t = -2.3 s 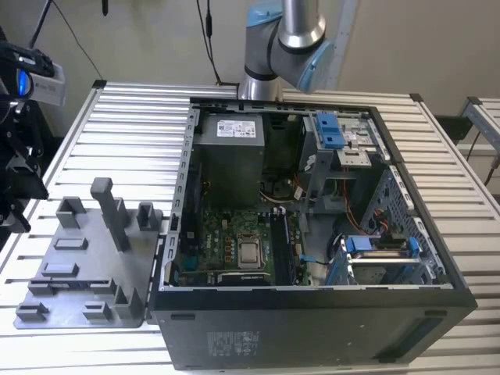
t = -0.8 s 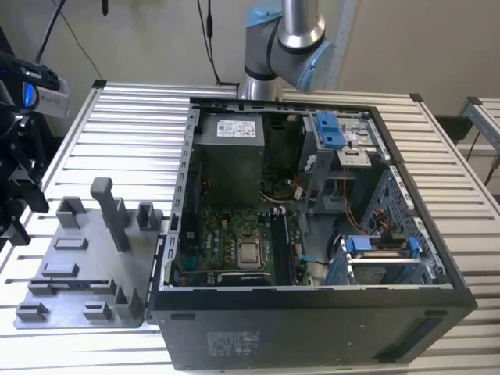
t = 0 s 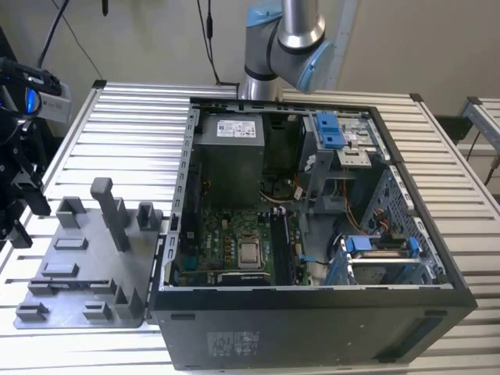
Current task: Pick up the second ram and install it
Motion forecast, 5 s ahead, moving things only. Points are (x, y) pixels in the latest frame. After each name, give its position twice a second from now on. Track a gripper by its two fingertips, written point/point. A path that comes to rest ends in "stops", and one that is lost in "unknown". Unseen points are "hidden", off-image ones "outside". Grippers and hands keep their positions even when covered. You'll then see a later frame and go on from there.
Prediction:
black robot gripper: (47, 213)/(28, 246) (47, 213)/(28, 246) (48, 215)/(30, 248) (50, 217)/(33, 250) (53, 217)/(36, 249) (54, 217)/(38, 249) (55, 218)/(38, 250) (56, 219)/(39, 252) (58, 220)/(40, 253) (60, 224)/(42, 257) (62, 228)/(45, 260)

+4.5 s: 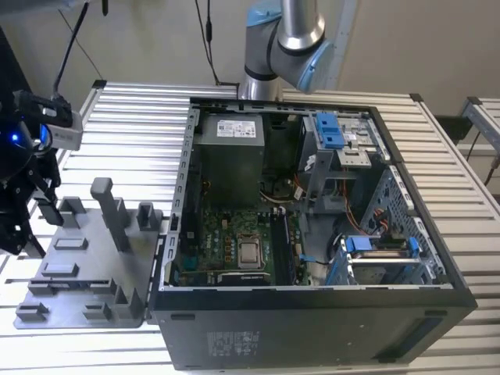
black robot gripper: (60, 224)/(42, 257) (62, 228)/(45, 260) (64, 232)/(47, 264) (67, 234)/(50, 266) (69, 237)/(53, 269) (71, 240)/(56, 271) (72, 243)/(57, 274) (73, 245)/(58, 276) (73, 248)/(59, 279) (74, 250)/(60, 282) (75, 253)/(61, 284)

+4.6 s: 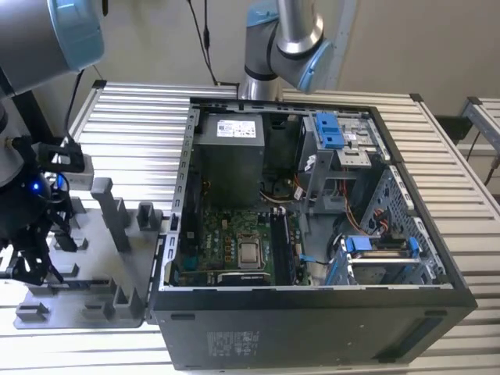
black robot gripper: (74, 251)/(60, 282) (75, 254)/(61, 285) (76, 256)/(62, 288) (77, 259)/(64, 290) (77, 261)/(64, 293) (78, 264)/(65, 295) (78, 266)/(65, 297) (78, 268)/(66, 299) (79, 269)/(66, 299) (78, 270)/(67, 298) (78, 273)/(68, 296)

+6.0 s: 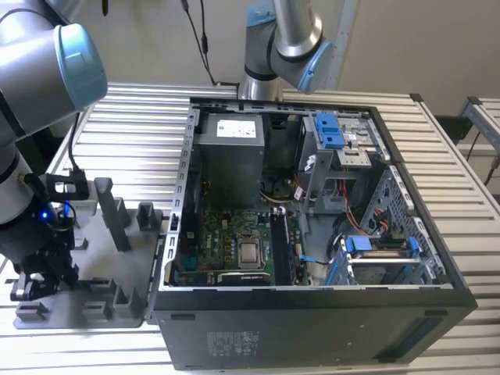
RAM stick: (71, 285) (71, 284) (71, 284) (71, 284) (71, 284) (70, 282) (68, 280) (67, 278) (66, 277) stops
black robot gripper: (75, 281)/(72, 288) (74, 283)/(73, 286) (74, 283)/(73, 286) (74, 283)/(73, 286) (74, 283)/(73, 286) (73, 281)/(72, 284) (72, 279)/(70, 282) (71, 277)/(69, 280) (70, 275)/(68, 278) stops

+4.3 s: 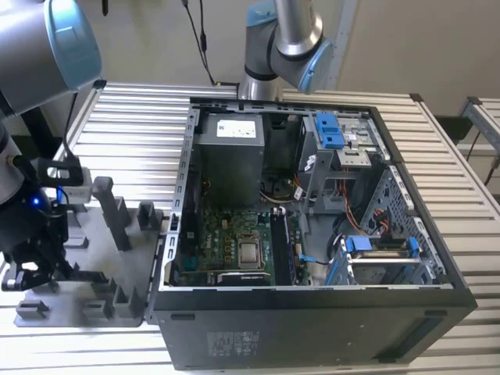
RAM stick: (65, 276) (64, 274) (63, 273) (62, 271) (61, 270) (60, 268) (59, 266) (59, 265) (57, 263) (55, 260) (54, 257)
black robot gripper: (69, 274)/(67, 277) (68, 273)/(66, 276) (67, 271)/(65, 274) (66, 270)/(64, 273) (65, 268)/(63, 271) (64, 266)/(62, 270) (63, 265)/(61, 268) (62, 263)/(60, 266) (60, 261)/(59, 264) (59, 259)/(57, 262) (57, 256)/(56, 259)

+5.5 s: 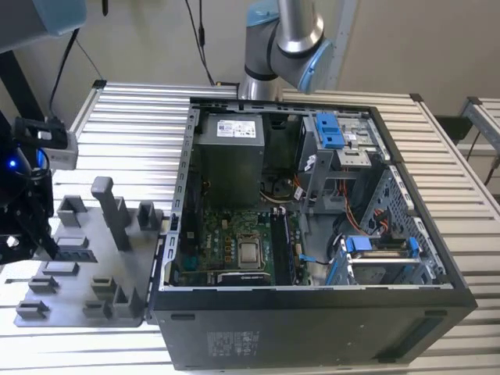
RAM stick: (52, 255) (50, 251) (48, 248) (46, 244) (44, 240) (41, 236) (38, 231) (34, 226) (30, 219) (26, 212) (22, 205)
black robot gripper: (55, 253)/(54, 256) (53, 250)/(51, 253) (51, 246)/(49, 249) (48, 242)/(46, 245) (45, 238)/(44, 241) (42, 234)/(41, 237) (39, 230)/(38, 233) (35, 224)/(34, 227) (31, 217)/(29, 220) (26, 210)/(24, 213) (21, 203)/(19, 206)

